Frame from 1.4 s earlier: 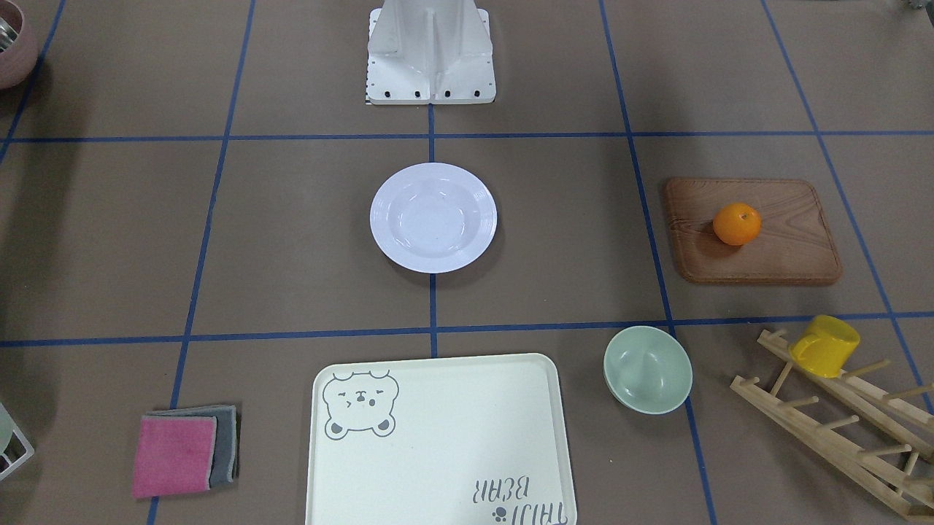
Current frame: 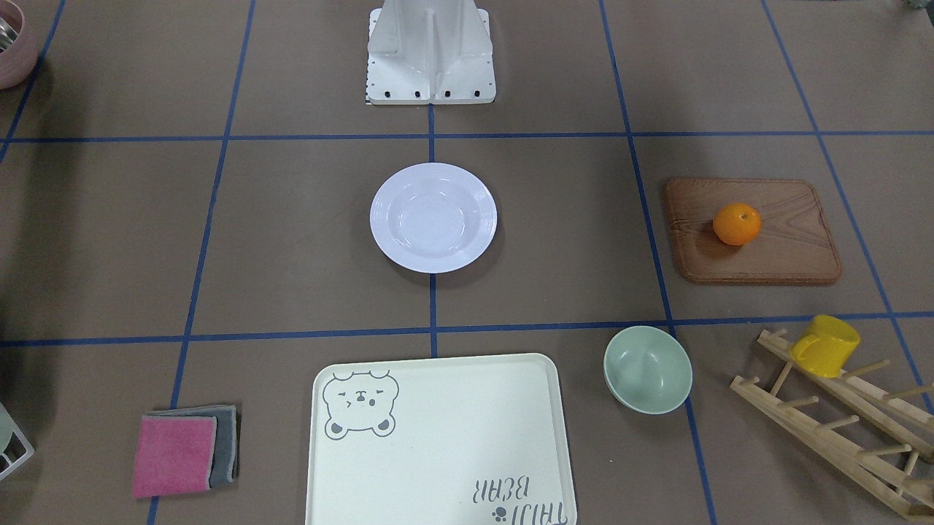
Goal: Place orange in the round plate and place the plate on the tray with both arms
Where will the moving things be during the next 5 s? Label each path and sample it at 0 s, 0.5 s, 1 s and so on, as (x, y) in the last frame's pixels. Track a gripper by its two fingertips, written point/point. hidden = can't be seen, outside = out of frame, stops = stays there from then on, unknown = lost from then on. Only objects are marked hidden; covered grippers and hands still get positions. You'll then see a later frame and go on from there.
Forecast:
orange: (737, 225) (737, 225) (737, 225) (737, 224) (735, 224) (734, 223) (689, 218) (585, 206) (496, 212) (450, 215) (440, 216)
robot's left gripper: outside (925, 188)/(870, 172) (829, 207)/(778, 196) (778, 215)/(729, 206) (768, 229)/(720, 222) (763, 233)/(717, 226) (729, 224)/(688, 217) (608, 211)/(565, 209) (503, 217)/(461, 221) (466, 216)/(426, 220) (460, 223)/(418, 226)
robot's right gripper: outside outside outside outside outside outside outside (4, 200)/outside (51, 200)/outside (58, 200)/(7, 214) (63, 199)/(12, 214)

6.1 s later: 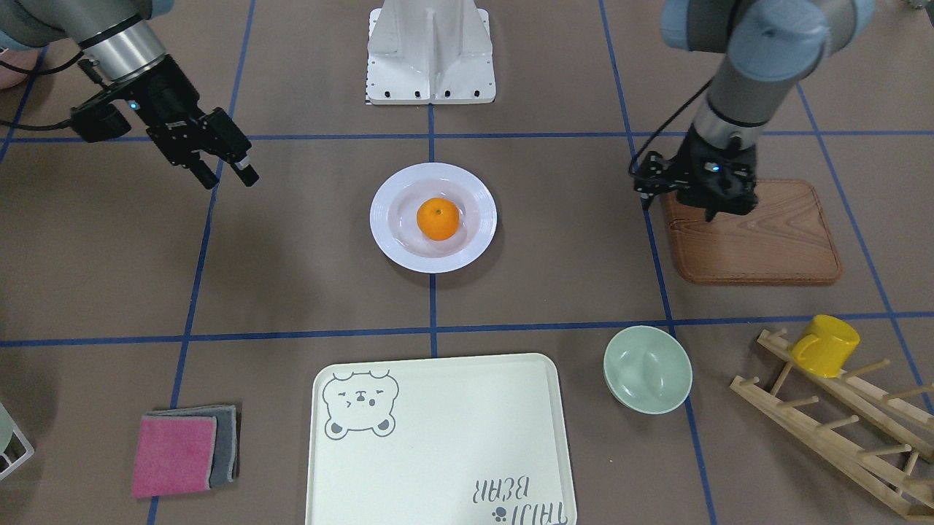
orange: (438, 219) (438, 219) (438, 219) (438, 219) (439, 220) (439, 220) (439, 232) (439, 243) (438, 309) (437, 393) (437, 458)
white round plate: (433, 217) (433, 217) (433, 217) (433, 218) (433, 218) (433, 219) (435, 223) (437, 228) (438, 291) (438, 374) (438, 438)
robot's left gripper: (708, 219)/(650, 209) (933, 221)/(868, 203) outside outside outside outside outside outside outside stops
robot's right gripper: (254, 182)/(218, 186) (337, 149)/(309, 155) (376, 125)/(355, 133) (390, 148)/(375, 151) (404, 183)/(387, 183) (413, 198)/(398, 196) (409, 203)/(406, 202) (408, 199)/(406, 200) (400, 232)/(399, 232) (399, 332)/(398, 331) (414, 394)/(413, 392)

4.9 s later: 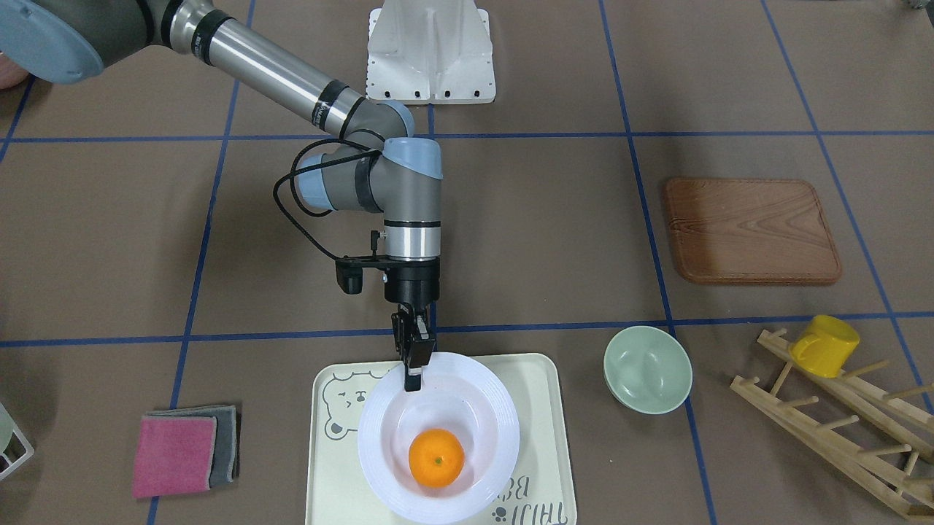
robot's right gripper: (411, 386)/(409, 384) (417, 397)/(411, 390) (412, 355)/(376, 337) (282, 321)/(221, 315) (75, 297)/(1, 307) outside outside outside outside stops

